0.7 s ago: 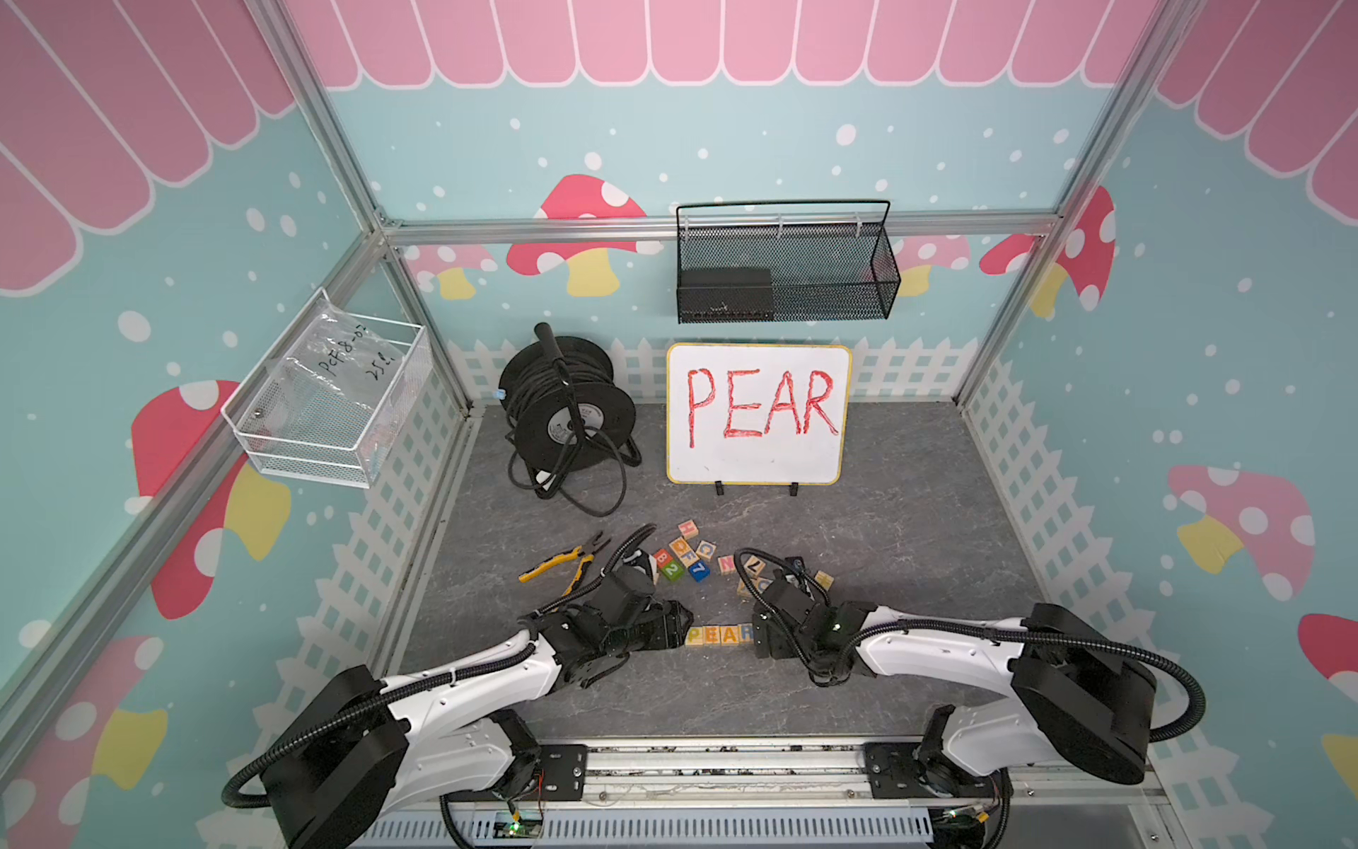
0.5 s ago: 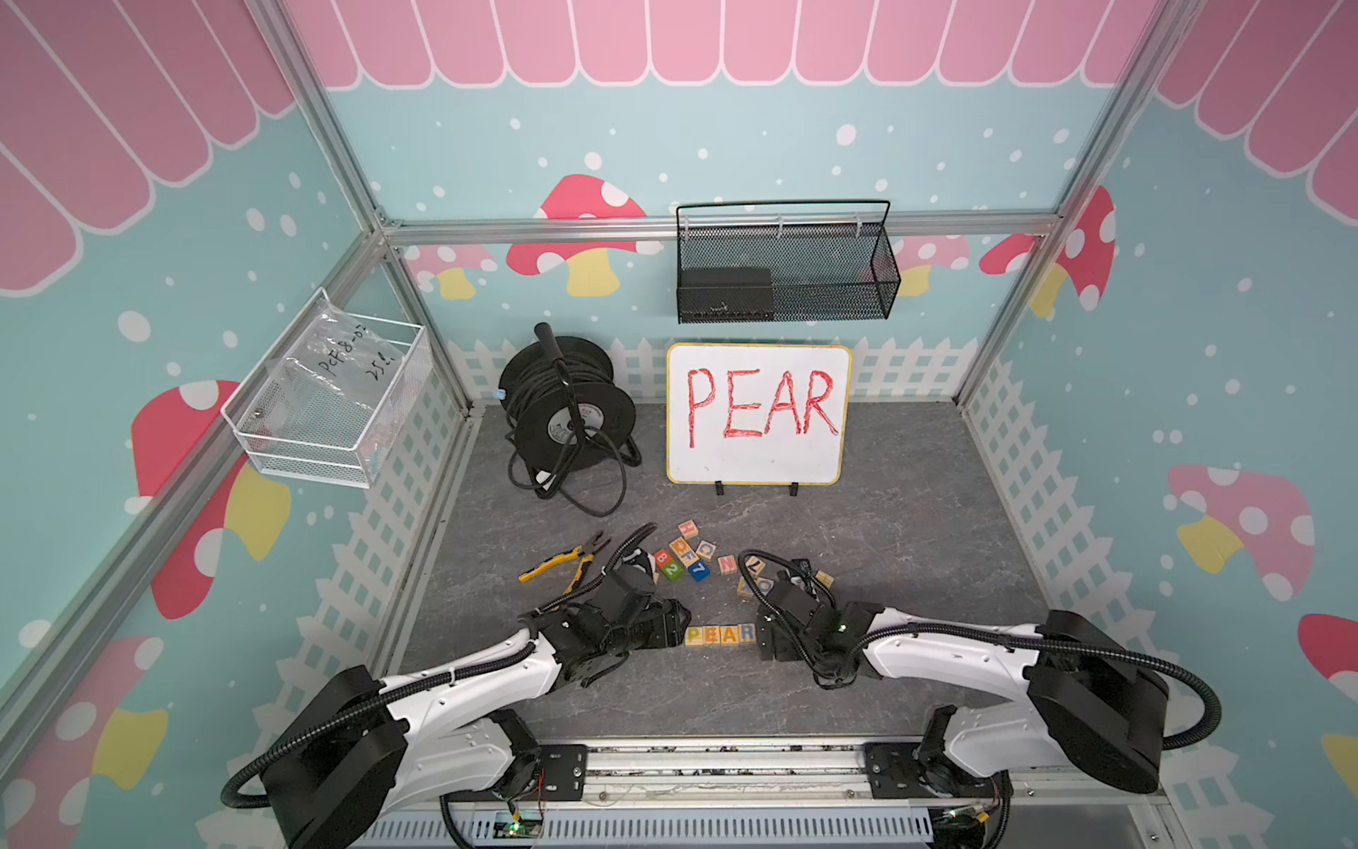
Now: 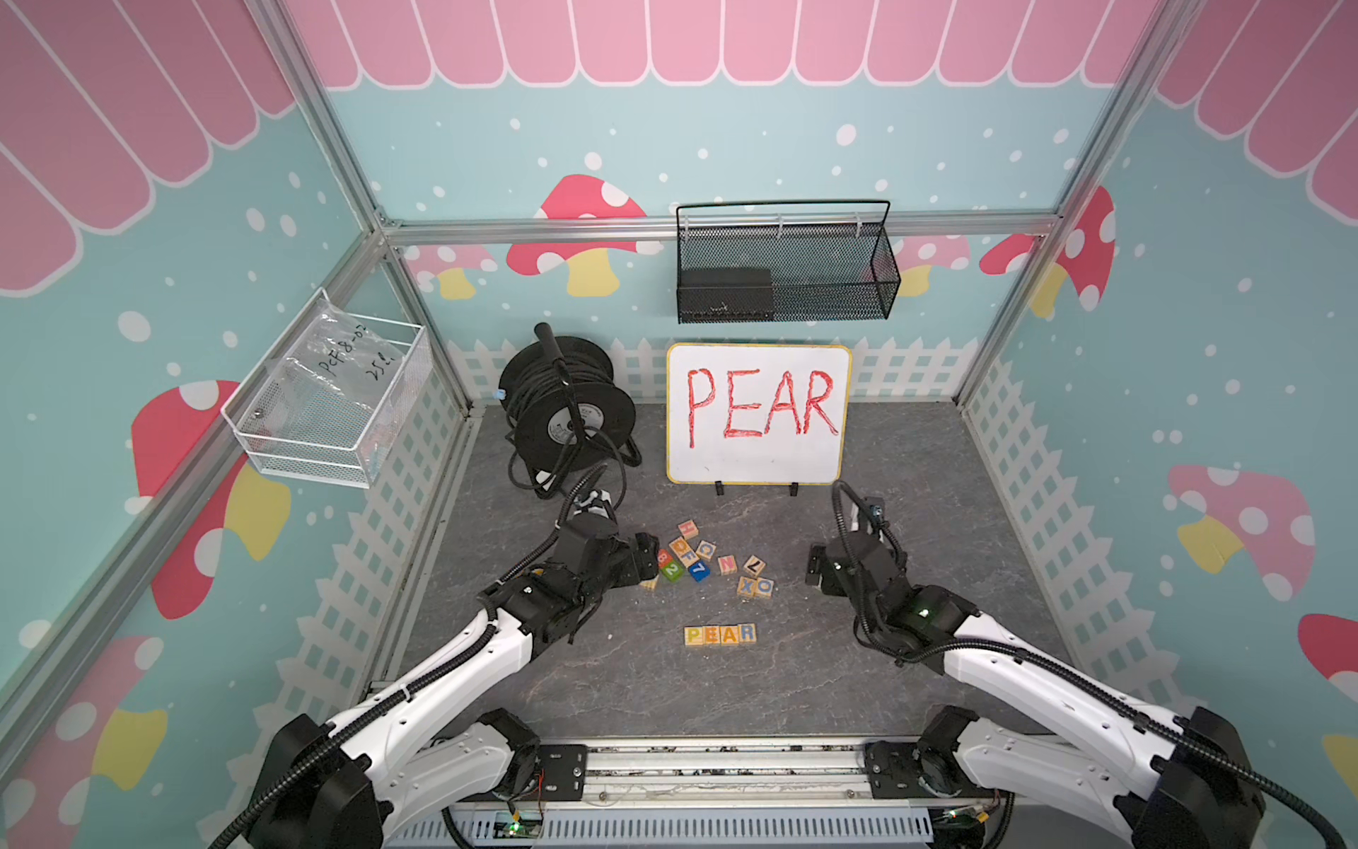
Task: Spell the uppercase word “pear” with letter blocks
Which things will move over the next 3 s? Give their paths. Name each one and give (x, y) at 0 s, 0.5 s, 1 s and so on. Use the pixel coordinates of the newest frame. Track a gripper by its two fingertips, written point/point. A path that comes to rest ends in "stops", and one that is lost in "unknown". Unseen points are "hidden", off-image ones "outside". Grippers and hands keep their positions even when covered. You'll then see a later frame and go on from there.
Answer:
robot's left gripper: (610, 549)/(657, 542) (524, 499)/(578, 481) (476, 523)/(527, 499) (493, 522)/(543, 505) (511, 505)/(562, 495) stops
robot's right gripper: (814, 545)/(873, 551) (902, 518)/(964, 535) (936, 537)/(995, 563) (923, 525)/(982, 545) (914, 523)/(973, 538) (887, 507)/(944, 511) (885, 509)/(942, 511)

